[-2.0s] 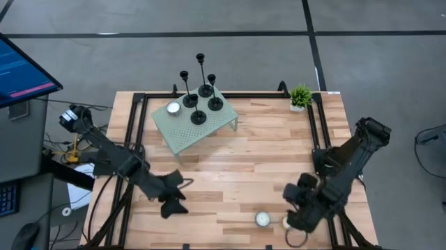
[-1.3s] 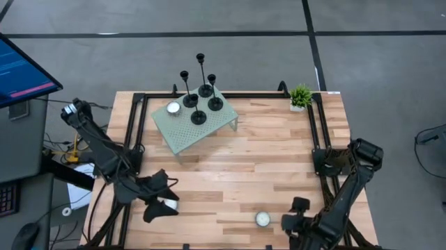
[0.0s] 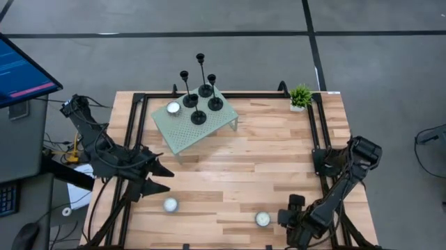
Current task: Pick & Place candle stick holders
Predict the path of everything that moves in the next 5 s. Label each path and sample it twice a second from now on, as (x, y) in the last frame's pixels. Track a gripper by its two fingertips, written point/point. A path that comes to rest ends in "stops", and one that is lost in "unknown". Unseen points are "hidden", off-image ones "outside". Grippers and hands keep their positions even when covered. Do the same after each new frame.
white candle in orange holder: hidden hidden (315, 236) (317, 239) hidden hidden (325, 241) stops
left gripper: (175, 175)/(171, 189) (172, 169)/(167, 183) (171, 167)/(166, 180) (171, 166)/(167, 179) (171, 166)/(167, 179) (171, 165)/(166, 178) (169, 163)/(164, 175) (165, 163)/(156, 174) (154, 163)/(139, 173) stops
right gripper: (289, 216)/(288, 231) (291, 215)/(289, 230) (315, 227)/(312, 243) (320, 232)/(315, 247) (322, 234)/(318, 249) (318, 230)/(313, 247) (312, 221)/(304, 239) (310, 211)/(300, 226) (316, 222)/(309, 241) (322, 228)/(316, 245) (327, 232)/(321, 247)

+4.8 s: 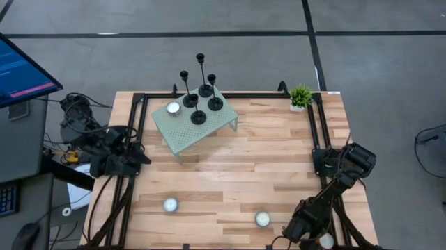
white candle in orange holder: (325, 241) (325, 240) (319, 231) (298, 209) (268, 182) (254, 179) hidden hidden (255, 174) stops
left gripper: (151, 162)/(138, 172) (151, 162)/(138, 172) (151, 162)/(138, 172) (151, 162)/(138, 172) (151, 162)/(138, 172) (151, 161)/(138, 172) (152, 161)/(138, 171) (153, 158)/(140, 167) (155, 151)/(143, 159) (156, 144)/(146, 151) (158, 141)/(151, 148)
right gripper: (326, 232)/(320, 247) (327, 232)/(322, 247) (322, 224)/(318, 239) (303, 202)/(296, 217) (274, 177)/(263, 190) (261, 173)/(250, 186) (259, 170)/(250, 184) (263, 167)/(254, 181) (266, 170)/(256, 181) (263, 167)/(255, 183) (261, 168)/(253, 184)

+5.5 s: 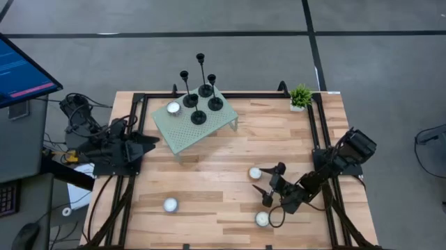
white candle in orange holder: (255, 174) (255, 173) (256, 170) (255, 170) (254, 171) (228, 152) (202, 139) (185, 131) stops
left gripper: (160, 139)/(155, 147) (161, 139)/(157, 146) (162, 139)/(158, 146) (162, 139)/(159, 147) (162, 140)/(159, 148) (163, 144)/(158, 153) (158, 140)/(150, 151) (154, 138)/(145, 149) stops
right gripper: (259, 169)/(252, 184) (259, 164)/(251, 179) (259, 159)/(250, 174) (253, 160)/(246, 173) (249, 161)/(243, 174) (221, 142)/(215, 156) (198, 129)/(190, 142) (183, 121)/(174, 133) (183, 121)/(175, 133) (184, 119)/(175, 133) (184, 117)/(174, 132)

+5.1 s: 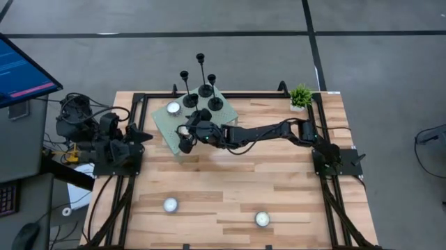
left gripper: (153, 137)/(145, 149) (157, 165)/(156, 179) (160, 184)/(160, 199) (158, 190)/(154, 205) (156, 194)/(153, 209) (163, 190)/(160, 206) (167, 191)/(163, 209) (171, 193)/(167, 212) (174, 195)/(171, 213) (178, 198)/(175, 214) (180, 197)/(178, 213)
right gripper: (185, 116)/(174, 131) (214, 128)/(206, 147) (244, 137)/(236, 158) (261, 140)/(250, 160) (259, 140)/(247, 158) (259, 141)/(247, 158) (259, 140)/(247, 158) (259, 139)/(247, 157) (259, 138)/(247, 155) stops

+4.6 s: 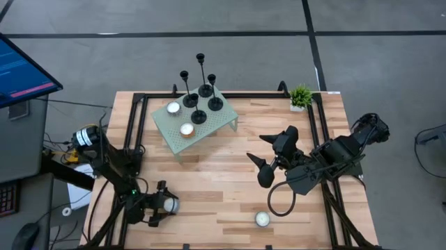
white candle in blue holder: (171, 205) (172, 200) (175, 181) (186, 167) (186, 167) (186, 167) (186, 167) (186, 167) (187, 168) (187, 169) (200, 177)
left gripper: (178, 198)/(176, 214) (178, 191)/(177, 208) (170, 163)/(173, 181) (165, 151)/(170, 165) (169, 166)/(173, 180) (173, 181)/(176, 195) (174, 184)/(176, 198) (172, 180)/(175, 194) stops
right gripper: (259, 135)/(246, 153) (259, 135)/(246, 153) (259, 136)/(246, 154) (254, 141)/(243, 158) (231, 148)/(223, 164) (208, 154)/(204, 169) (194, 157)/(190, 172) (184, 158)/(182, 174) (185, 160)/(182, 176) (186, 160)/(183, 176) (201, 169)/(196, 184)

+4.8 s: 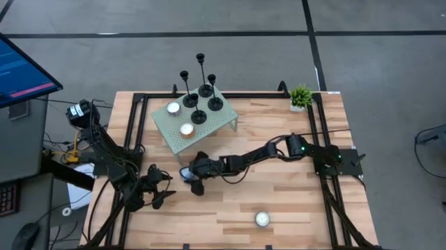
white candle in blue holder: (187, 174) (218, 181) (233, 188) (233, 188) (233, 188) (233, 187) (233, 187) (233, 187) (233, 187) (233, 187) (220, 183)
left gripper: (173, 178)/(176, 192) (174, 178)/(176, 192) (175, 178)/(178, 191) (199, 173)/(201, 187) (226, 179)/(226, 194) (231, 177)/(231, 193) (235, 178)/(234, 196) (238, 178)/(237, 197) (237, 179)/(236, 196) (238, 179)/(238, 195) (226, 175)/(226, 192)
right gripper: (187, 166)/(183, 181) (220, 174)/(215, 187) (238, 177)/(233, 193) (272, 160)/(263, 176) (291, 170)/(284, 187) (290, 176)/(282, 193) stops

